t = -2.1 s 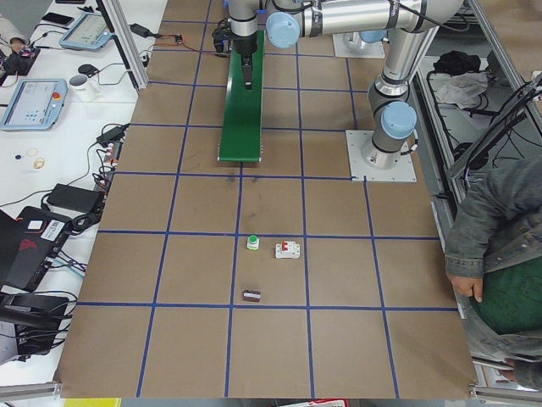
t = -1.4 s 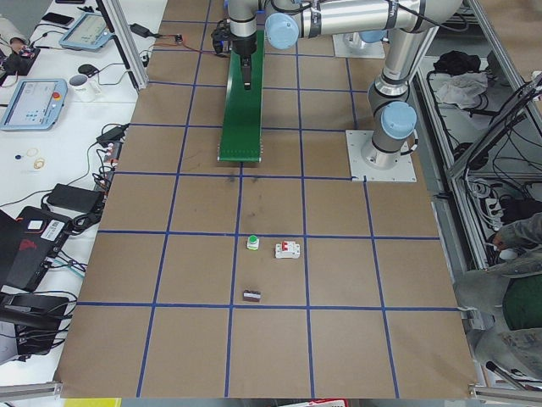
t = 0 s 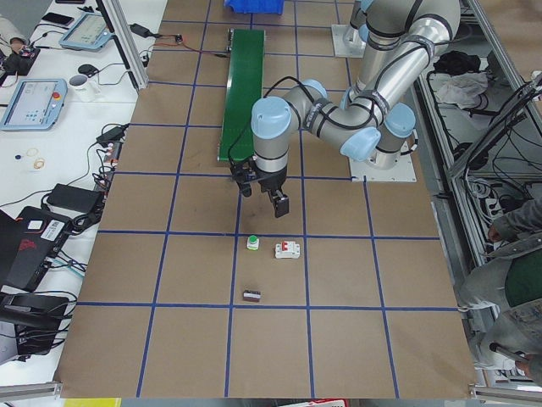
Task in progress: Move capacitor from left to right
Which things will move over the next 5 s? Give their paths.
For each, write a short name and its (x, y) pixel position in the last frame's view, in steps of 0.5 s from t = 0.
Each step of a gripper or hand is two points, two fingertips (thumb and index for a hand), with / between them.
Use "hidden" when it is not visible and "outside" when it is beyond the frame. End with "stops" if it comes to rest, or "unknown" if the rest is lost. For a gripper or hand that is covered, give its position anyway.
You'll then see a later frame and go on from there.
human hand on the right: (496, 240)/(490, 240) (499, 254)/(492, 254) (502, 269)/(494, 267) (504, 277)/(497, 275) stops
robot's left gripper: (278, 216)/(265, 193) (274, 256)/(270, 231) (263, 283)/(263, 257) (265, 299)/(265, 273) (259, 304)/(258, 278) (255, 303)/(255, 278) (260, 309)/(263, 285) (262, 310)/(265, 288) (258, 308)/(261, 291) (250, 308)/(252, 291) (247, 307)/(249, 289)

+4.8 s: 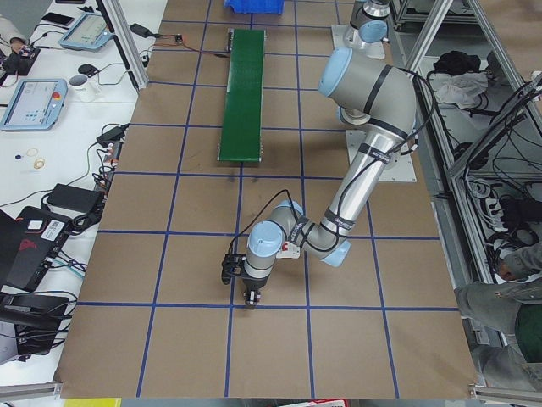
dark cylindrical capacitor: (252, 296) (252, 296) (252, 296) (252, 300) (249, 292) (245, 280) (246, 247) (242, 195) (235, 166) (230, 150) (228, 141)
human hand on the right: (507, 279)/(500, 276) (507, 279)/(500, 276) (507, 278)/(500, 276) (508, 278)/(500, 276) (511, 274)/(503, 272) (514, 270)/(507, 267) (523, 257)/(517, 255) outside outside outside outside
robot's left gripper: (248, 307)/(250, 290) (246, 306)/(247, 289) (250, 308)/(250, 293) (253, 310)/(252, 296) (252, 308)/(252, 299) (246, 301)/(245, 292) (248, 252)/(247, 243) (243, 201)/(242, 194) (233, 171)/(232, 165) (233, 152)/(232, 146) (229, 135)/(230, 129)

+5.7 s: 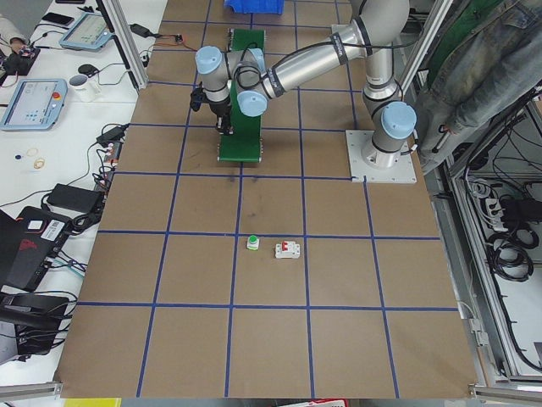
dark cylindrical capacitor: (224, 130) (227, 132) (232, 134) (234, 132) (234, 128) (235, 121) (236, 115) (236, 109) (237, 102) (237, 96) (238, 91)
robot's left gripper: (227, 135)/(229, 129) (229, 136)/(230, 130) (235, 139)/(236, 133) (234, 140)/(236, 131) (219, 128)/(223, 110) (210, 116)/(215, 100) (224, 118)/(227, 102) (236, 106)/(237, 90) (251, 99)/(252, 82) (258, 91)/(258, 75) (252, 85)/(251, 68)
robot's right gripper: outside outside outside outside outside outside outside outside (247, 1)/outside (243, 13)/(244, 5) (240, 19)/(242, 11)

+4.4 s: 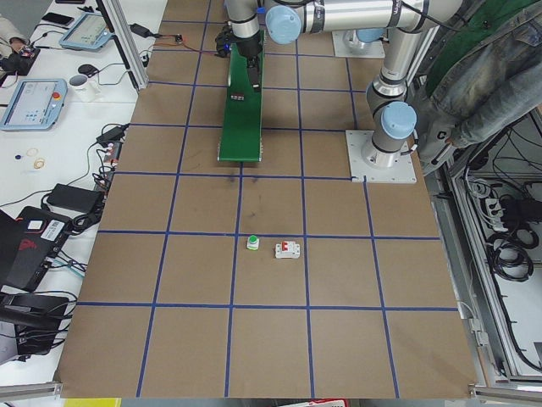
dark cylindrical capacitor: (237, 97) (238, 91) (238, 86) (239, 80) (240, 74) (240, 69) (240, 64) (241, 59) (241, 54) hidden hidden
robot's left gripper: (258, 92)/(258, 76) (253, 86)/(252, 69) (251, 83)/(249, 65) stops
robot's right gripper: (243, 13)/(244, 4) (241, 18)/(242, 10) (238, 25)/(239, 17) (237, 29)/(238, 21) (237, 32)/(238, 25) (240, 36)/(241, 29) (241, 39)/(242, 32) (241, 39)/(242, 32) (241, 40)/(242, 34) (241, 43)/(242, 36) (240, 46)/(241, 40)

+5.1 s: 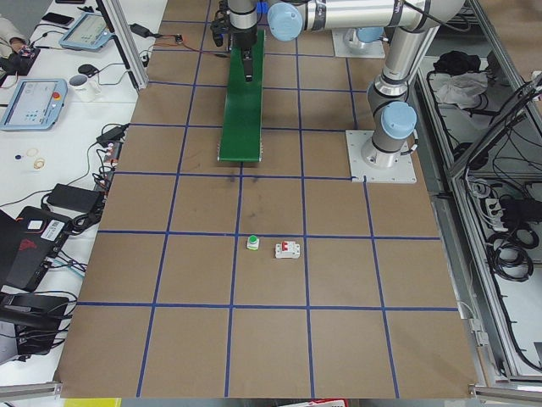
robot's right gripper: (240, 47)/(241, 40) (241, 47)/(242, 44) (238, 38)/(239, 35) (241, 12)/(241, 7) outside outside outside outside outside outside outside

